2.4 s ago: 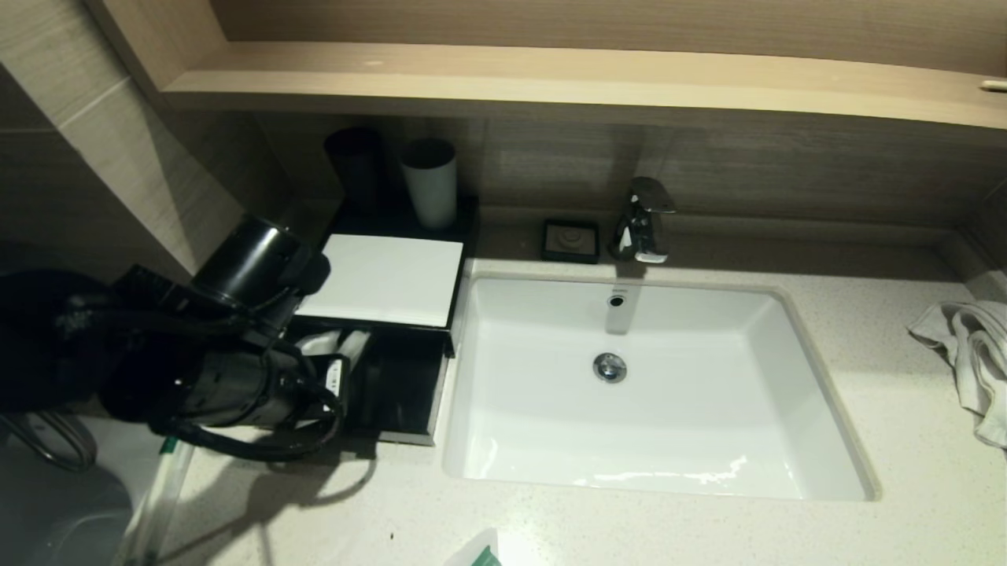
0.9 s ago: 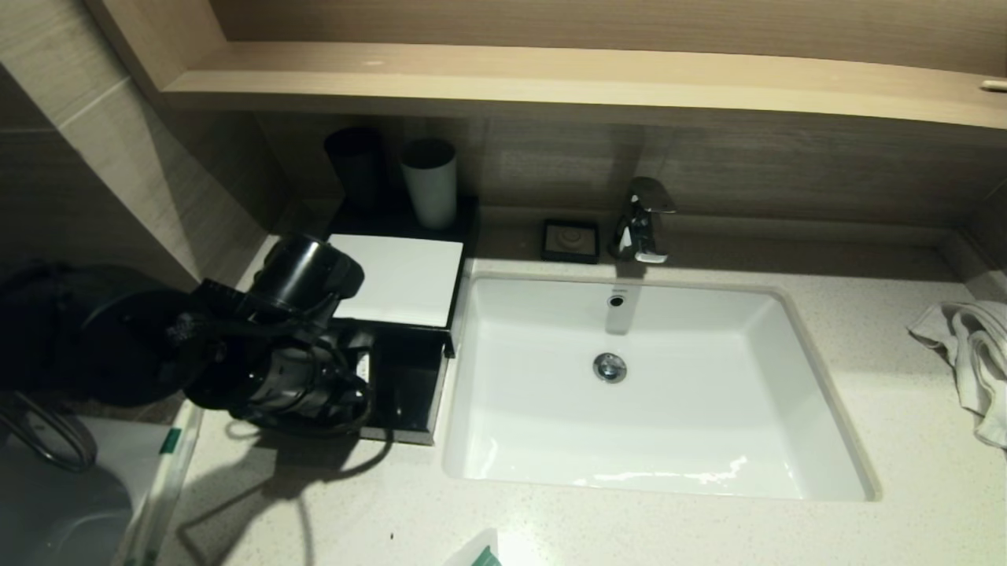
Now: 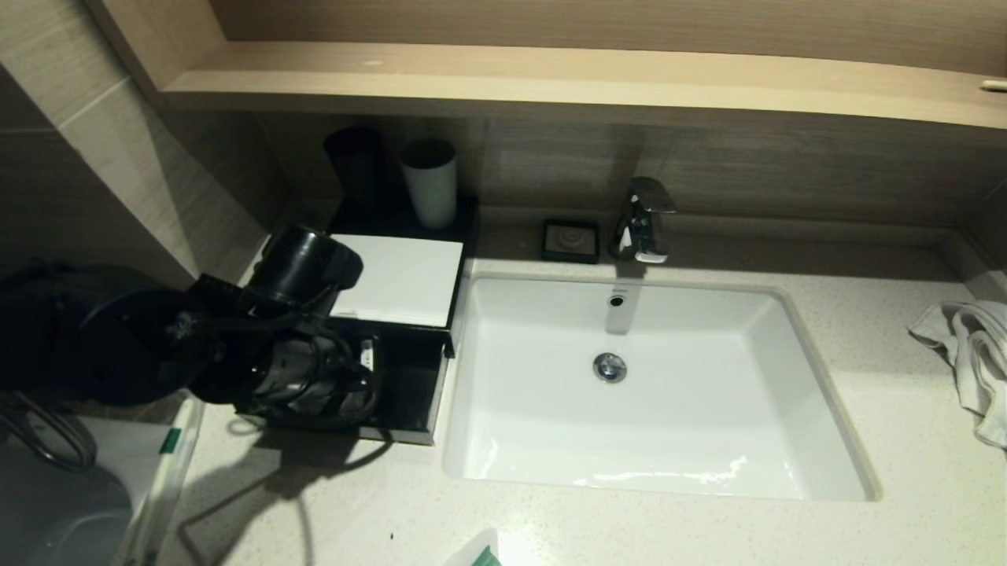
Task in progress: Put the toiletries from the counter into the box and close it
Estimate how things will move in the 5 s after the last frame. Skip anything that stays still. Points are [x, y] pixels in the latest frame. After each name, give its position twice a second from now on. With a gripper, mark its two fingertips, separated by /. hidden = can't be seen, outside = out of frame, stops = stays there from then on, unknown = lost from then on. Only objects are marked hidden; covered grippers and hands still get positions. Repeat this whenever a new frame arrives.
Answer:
robot's left gripper: [322, 373]/[380, 367] [297, 338]/[370, 327] [294, 345]/[297, 345] [343, 396]/[345, 396] [397, 459]/[399, 460] [418, 497]/[420, 498] [437, 501]/[439, 502] [445, 506]/[447, 508] [451, 513]/[453, 515] [446, 515]/[447, 517] [444, 519]/[446, 521]

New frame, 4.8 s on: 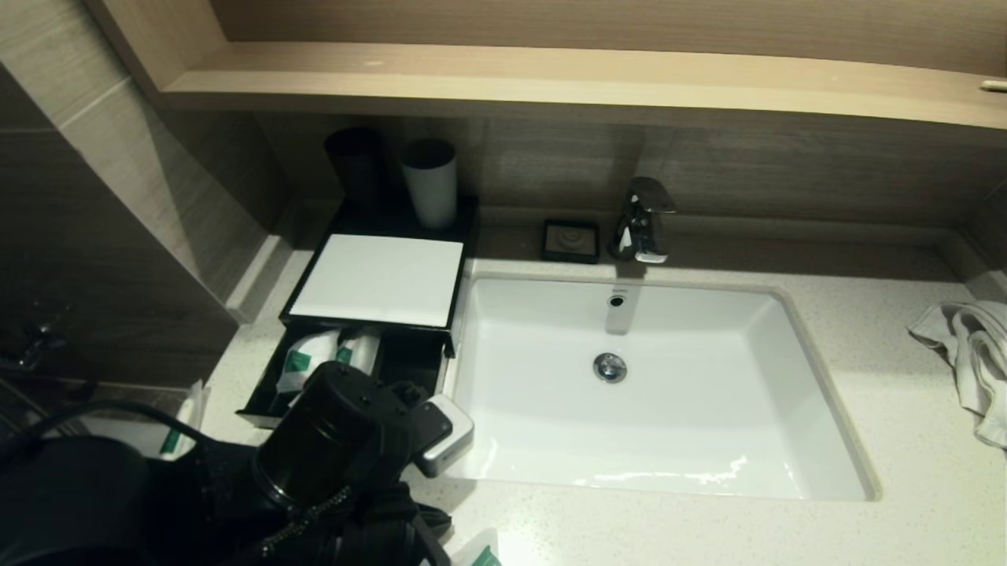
robot's left gripper: [444, 517]/[446, 520] [444, 518]/[446, 521] [427, 495]/[466, 548] [420, 485]/[475, 561] [421, 478]/[483, 561] [419, 476]/outside [427, 467]/[484, 563] [444, 473]/outside [460, 480]/outside [463, 485]/outside [472, 481]/outside

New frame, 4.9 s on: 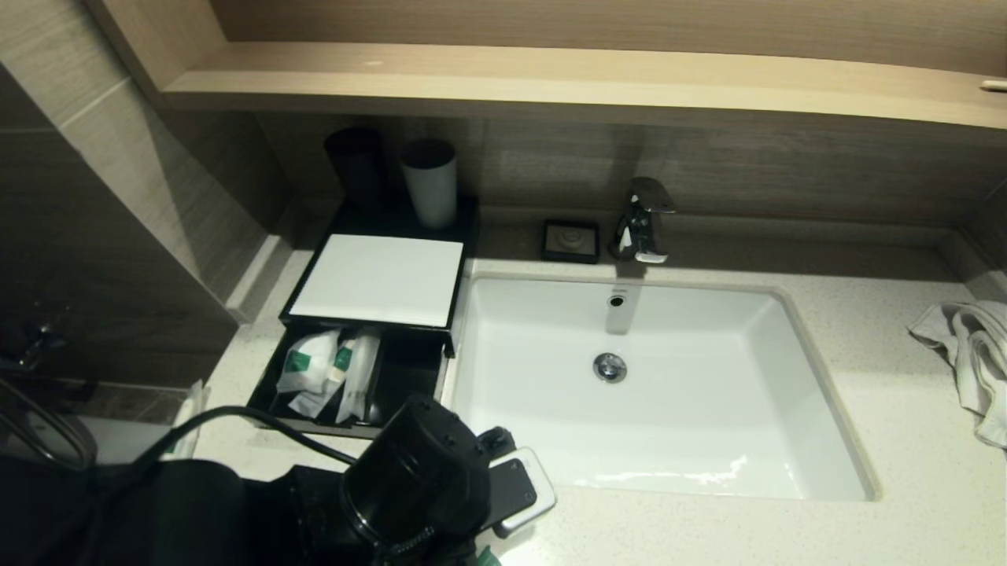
small white and green packet: [475, 557] [481, 558] [483, 558] [485, 558] [487, 559] [493, 560] [495, 559] [497, 556] [500, 553] [504, 551] [506, 532]
robot's left gripper: [469, 482]/outside [475, 482]/outside [475, 483]/outside [471, 486]/outside [471, 487]/outside [482, 492]/outside [481, 493]/outside [485, 503]/outside [497, 543]/[498, 546] [499, 541]/[500, 544] [502, 520]/[503, 522]

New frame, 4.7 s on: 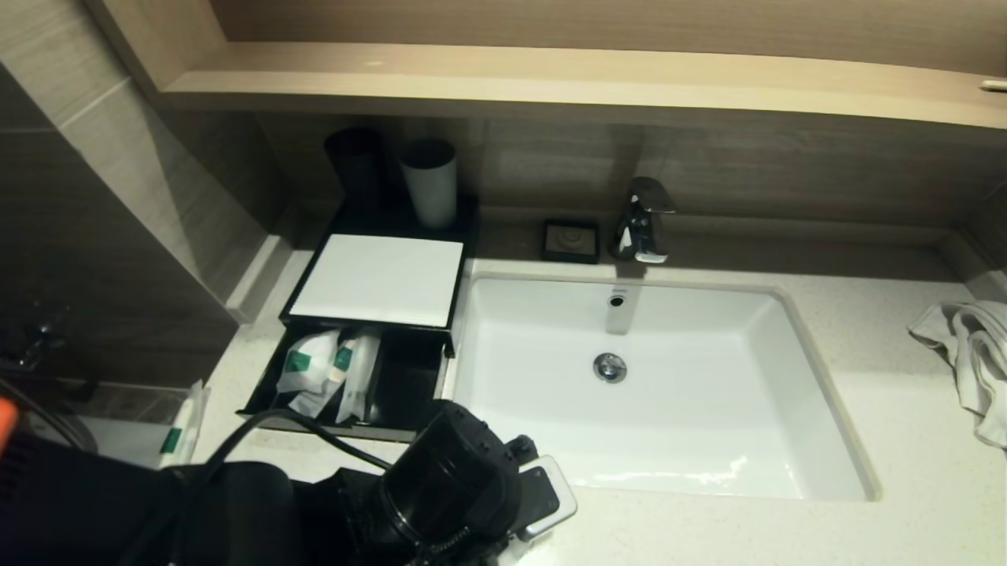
small white and green packet: [505, 550] [506, 523] [495, 456] [457, 391] [409, 346] [393, 348] [390, 366] [397, 370] [404, 371] stops
robot's left gripper: [502, 534]/[503, 537] [502, 508]/[504, 510] [496, 443]/[498, 445] [469, 379]/[471, 381] [406, 337]/[408, 338] [391, 343]/[393, 343] [386, 364]/[388, 364] [392, 372]/[394, 373] [402, 369]/[404, 370] [407, 363]/[409, 364] [391, 354]/[423, 365]

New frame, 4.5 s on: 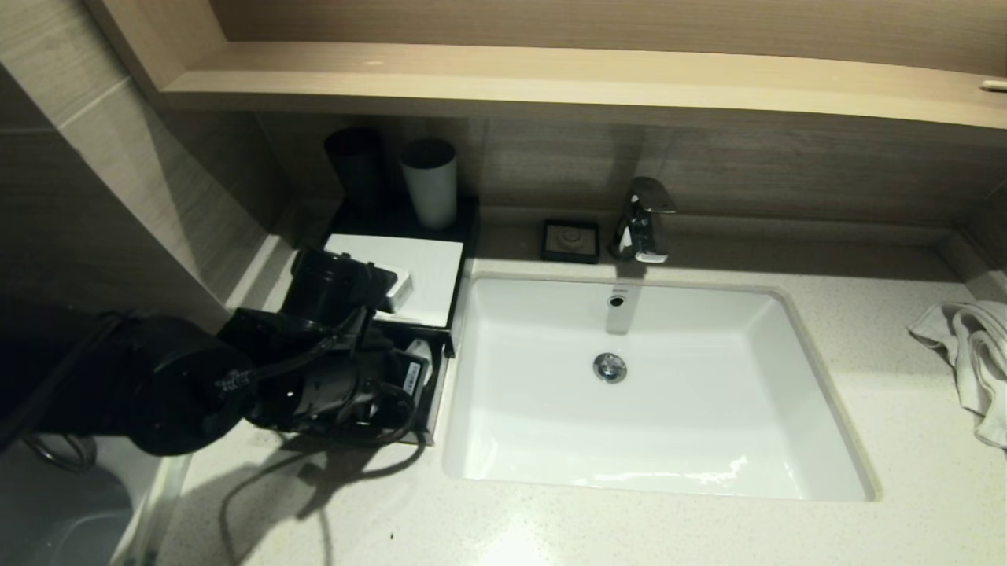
robot's left gripper: [408, 363]/[410, 363] [388, 353]/[424, 365] [354, 320]/[418, 335] [321, 315]/[400, 333] [296, 319]/[378, 337] [301, 373]/[313, 376] [263, 418]/[266, 419] [235, 474]/[238, 474] [263, 484]/[265, 485] [291, 465]/[293, 466] [296, 440]/[298, 440]

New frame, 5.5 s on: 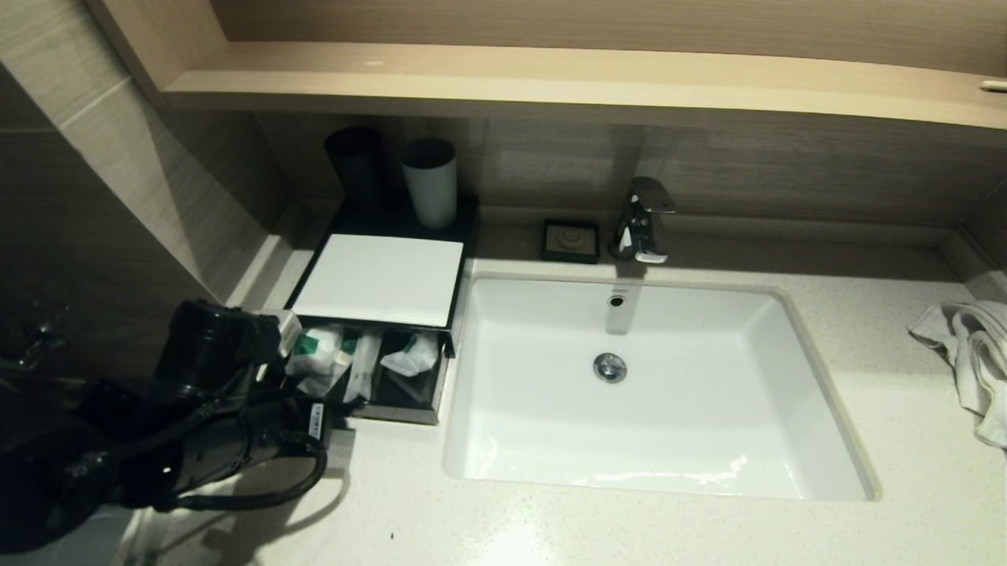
long white toiletry packet: [365, 357] [370, 339] [375, 325] [380, 311] [382, 305] hidden hidden hidden hidden hidden hidden
small white and green packet: [411, 355] [411, 353] [411, 347] [414, 336] [417, 330] hidden hidden hidden hidden hidden hidden
black box drawer: [356, 362] [362, 343] [367, 330] [372, 316] [376, 307] stops
robot's left gripper: [312, 410]/[315, 410] [315, 389]/[317, 389] [318, 373]/[320, 373] [318, 352]/[320, 352] [324, 345]/[326, 345] [324, 331]/[326, 331] [311, 329]/[313, 329] [262, 344]/[265, 344] [139, 358]/[142, 357] [20, 404]/[24, 403] outside

